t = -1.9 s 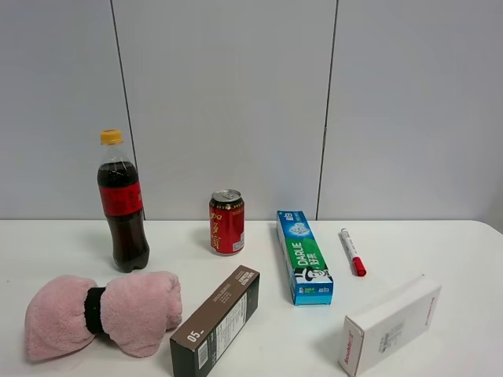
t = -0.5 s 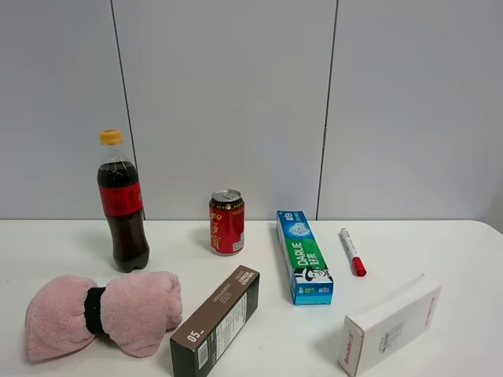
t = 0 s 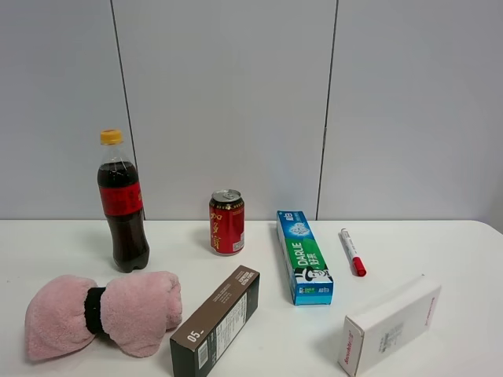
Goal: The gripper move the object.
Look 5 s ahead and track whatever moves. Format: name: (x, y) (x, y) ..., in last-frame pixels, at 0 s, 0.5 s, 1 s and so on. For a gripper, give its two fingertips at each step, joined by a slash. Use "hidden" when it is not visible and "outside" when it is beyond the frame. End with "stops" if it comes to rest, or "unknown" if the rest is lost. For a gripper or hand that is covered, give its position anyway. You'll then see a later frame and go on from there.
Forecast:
black robot gripper: outside outside outside (105, 174)/(28, 176) (187, 212)/(111, 199) (268, 250)/(194, 223) (292, 278)/(219, 254) (290, 293)/(222, 273) (278, 301)/(219, 284) (268, 310)/(218, 296) (258, 318)/(216, 305)

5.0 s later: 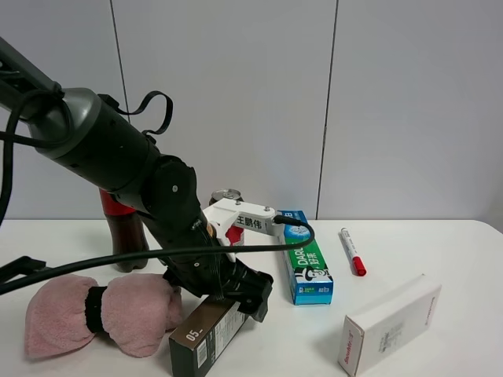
long brown box: (214, 322) (206, 313) (184, 290) (163, 267) (108, 240) (18, 209) (2, 215) (19, 225) (34, 238) (43, 247) (39, 263)
black robot gripper: (259, 319)/(217, 306) (242, 302)/(202, 293) (228, 279)/(184, 270) (215, 256)/(167, 247) (168, 233)/(114, 226) (70, 198)/(16, 197) (39, 210)/(0, 209) (59, 216)/(20, 215) (75, 227)/(36, 225) (83, 236)/(46, 234) (79, 251)/(42, 248)

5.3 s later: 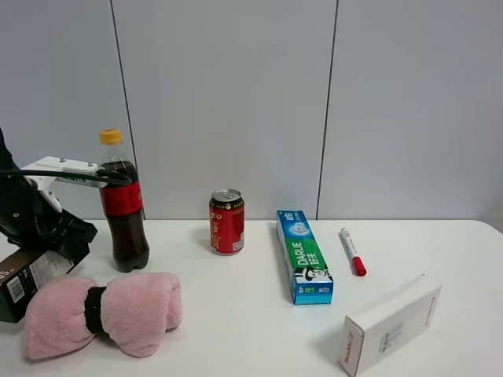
long brown box: (35, 275) (35, 279) (35, 282) (38, 285) (44, 290) stops
black robot gripper: (75, 263)/(39, 260) (77, 267)/(39, 263) (77, 270)/(39, 265) (82, 273)/(37, 264) (89, 262)/(29, 249) (67, 196)/(13, 192) (32, 120)/(0, 126) outside outside outside outside

